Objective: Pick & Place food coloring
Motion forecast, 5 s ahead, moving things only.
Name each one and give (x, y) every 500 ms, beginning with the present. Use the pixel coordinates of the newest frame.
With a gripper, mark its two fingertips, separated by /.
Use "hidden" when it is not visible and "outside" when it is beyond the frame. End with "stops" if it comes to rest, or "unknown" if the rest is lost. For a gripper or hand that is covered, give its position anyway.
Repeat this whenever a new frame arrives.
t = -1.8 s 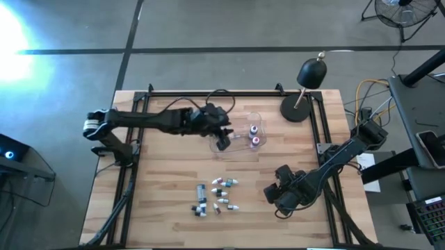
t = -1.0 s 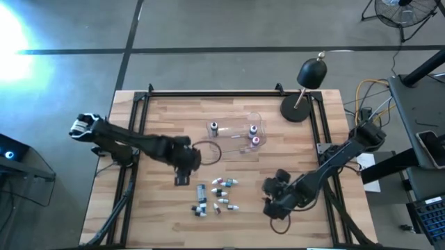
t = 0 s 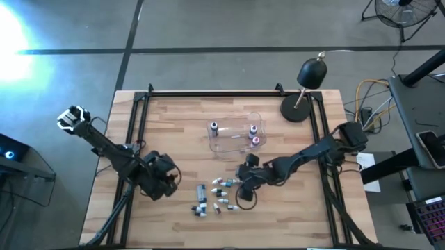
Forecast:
large blue food coloring bottle: (202, 196) (202, 196) (202, 196) (202, 196) (202, 196) (202, 196) (202, 196) (202, 196) (202, 196) (207, 197) (212, 197)
small green food coloring bottle: (232, 181) (232, 181) hidden hidden hidden (227, 128) stops
robot's left gripper: (175, 169)/(178, 175) (170, 163)/(174, 168) (171, 162)/(174, 168) (171, 163)/(174, 168) (172, 162)/(175, 167) (173, 160)/(176, 165) (179, 173)/(181, 178) (182, 184)/(185, 187) (185, 202)/(188, 207) (200, 197)/(202, 202) (209, 188)/(211, 193)
robot's right gripper: (235, 184)/(237, 174) (232, 187)/(233, 176) (229, 187)/(231, 178) (232, 184)/(232, 180) (229, 160)/(230, 158) (232, 133)/(237, 128) (238, 162)/(243, 152) (251, 183)/(257, 176) (245, 197)/(252, 190) (234, 194)/(241, 189) (234, 194)/(241, 188)

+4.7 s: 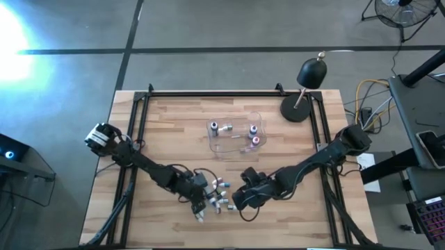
large blue food coloring bottle: (211, 197) (212, 198) (213, 198) (216, 198) (214, 198) (201, 201) (199, 202) (200, 201) (201, 199) (202, 195) (203, 191)
robot's left gripper: (205, 193)/(207, 198) (209, 186)/(212, 191) (205, 192)/(207, 197) (215, 190)/(217, 196) (219, 176)/(222, 181) (206, 180)/(209, 185) (198, 184)/(199, 191) (192, 196)/(190, 203) (196, 193)/(194, 199) (196, 192)/(195, 198) (198, 187)/(198, 194)
robot's right gripper: (233, 194)/(240, 188) (236, 193)/(243, 187) (231, 198)/(237, 193) (230, 192)/(236, 186) (233, 193)/(240, 188) (234, 193)/(240, 188) (235, 193)/(241, 187) (233, 196)/(238, 187) (226, 200)/(228, 189) (214, 205)/(215, 193) (211, 198)/(212, 187)

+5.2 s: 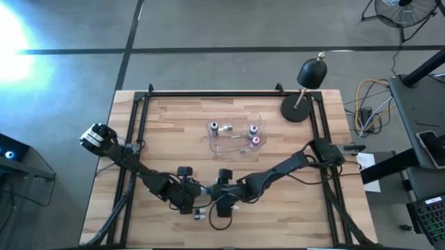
large blue food coloring bottle: (204, 190) (204, 189) (204, 188) (204, 187) (207, 180) (217, 160) (244, 148) (274, 157) (288, 172) (293, 179) (294, 179)
robot's left gripper: (199, 188)/(200, 194) (201, 186)/(201, 193) (201, 186)/(202, 193) (200, 185)/(200, 192) (199, 180)/(200, 186) (195, 163)/(198, 173) (197, 154)/(201, 164) (195, 155)/(199, 164) stops
robot's right gripper: (212, 198)/(213, 187) (213, 194)/(214, 184) (213, 191)/(213, 181) (214, 188)/(214, 184) (213, 182)/(213, 176) (222, 165)/(223, 160) (252, 139)/(254, 134) (288, 172)/(291, 167) (305, 183)/(309, 178) (296, 186)/(301, 179) (296, 182)/(304, 172)

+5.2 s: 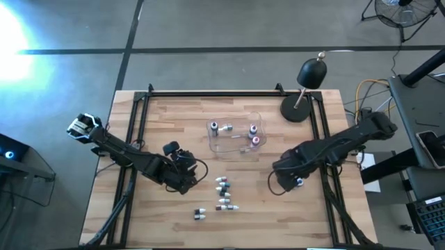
large blue food coloring bottle: (294, 179) (296, 180) (296, 180) (294, 178) (286, 173) (257, 153) (232, 135) (229, 135) (226, 135) (224, 137) (226, 141)
robot's left gripper: (193, 155)/(197, 164) (193, 155)/(198, 164) (193, 156)/(197, 165) (193, 156)/(197, 165) (193, 156)/(197, 165) (190, 157)/(196, 165) (184, 156)/(191, 163) (173, 152)/(179, 158) (167, 146)/(173, 151) (164, 142)/(169, 147) (164, 141)/(169, 147)
robot's right gripper: (294, 183)/(303, 175) (293, 187)/(304, 181) (295, 186)/(304, 182) (296, 186)/(303, 182) (285, 178)/(289, 176) (259, 156)/(262, 152) (235, 138)/(237, 134) (221, 144)/(224, 140) (218, 146)/(222, 143) (214, 144)/(218, 141) (226, 144)/(229, 138)

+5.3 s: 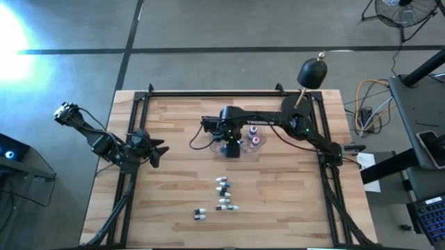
large blue food coloring bottle: (227, 144) (227, 143) (226, 143) (225, 139) (230, 138) (252, 166) (275, 193) (297, 209) (308, 213) stops
robot's right gripper: (235, 148)/(235, 140) (235, 149)/(234, 141) (236, 149)/(235, 142) (232, 146)/(231, 141) (232, 136)/(233, 130) (245, 168)/(248, 164) (278, 201)/(283, 197) (299, 217)/(304, 213) (309, 219)/(313, 214) (308, 219)/(314, 213) (307, 217)/(312, 208)

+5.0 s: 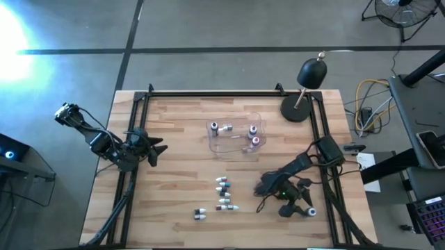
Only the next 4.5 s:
large blue food coloring bottle: (309, 212) (309, 212) (309, 212) (309, 212) (309, 212) (308, 210) (305, 205) (293, 191) (266, 166) (240, 141)
robot's right gripper: (307, 217)/(312, 208) (290, 215)/(295, 205) (302, 202)/(315, 199) (309, 211)/(323, 209) (305, 215)/(318, 212) (309, 215)/(317, 213) (310, 215)/(316, 213) (292, 195)/(297, 194) (264, 166)/(269, 163) (239, 142)/(243, 139)

